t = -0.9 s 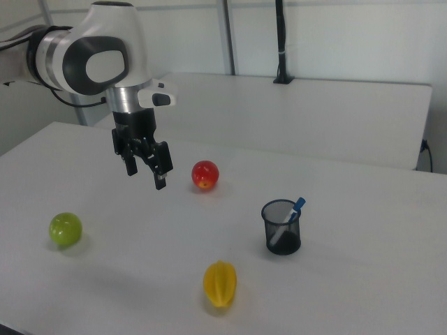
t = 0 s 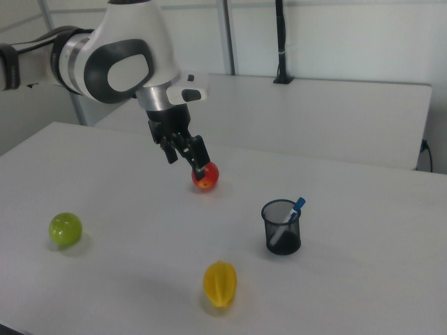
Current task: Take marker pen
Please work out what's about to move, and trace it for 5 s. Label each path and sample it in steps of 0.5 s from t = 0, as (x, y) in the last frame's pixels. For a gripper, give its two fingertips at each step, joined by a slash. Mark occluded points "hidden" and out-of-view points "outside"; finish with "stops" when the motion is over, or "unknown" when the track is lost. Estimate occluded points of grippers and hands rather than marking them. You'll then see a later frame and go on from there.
blue and white marker pen: (288, 221) (288, 221) (288, 221) (288, 221) (288, 221) (287, 221) (285, 222) (282, 223) (257, 206) (231, 187) (203, 185)
gripper: (200, 178)/(175, 163) (257, 185)/(234, 167) (303, 199)/(280, 180) (326, 205)/(311, 184) (317, 204)/(306, 184) (310, 207)/(301, 192) (308, 205)/(303, 197) (303, 206)/(300, 201) (305, 183)/(301, 179) (292, 151)/(288, 146) (209, 158)/(206, 154)

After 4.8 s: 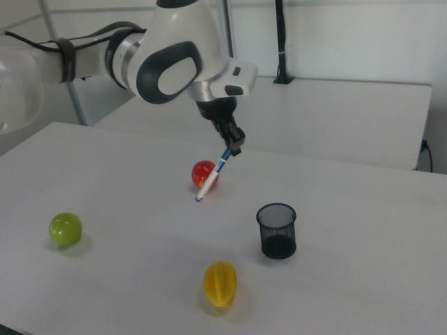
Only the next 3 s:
blue and white marker pen: (214, 174) (181, 207) (148, 239) (117, 270) (115, 273) stops
gripper: (239, 154)/(235, 150) (162, 180)/(158, 177) (137, 222)/(132, 220) (138, 248)/(132, 247) (146, 246)/(127, 241) (165, 209)/(139, 201) (159, 193)/(132, 184)

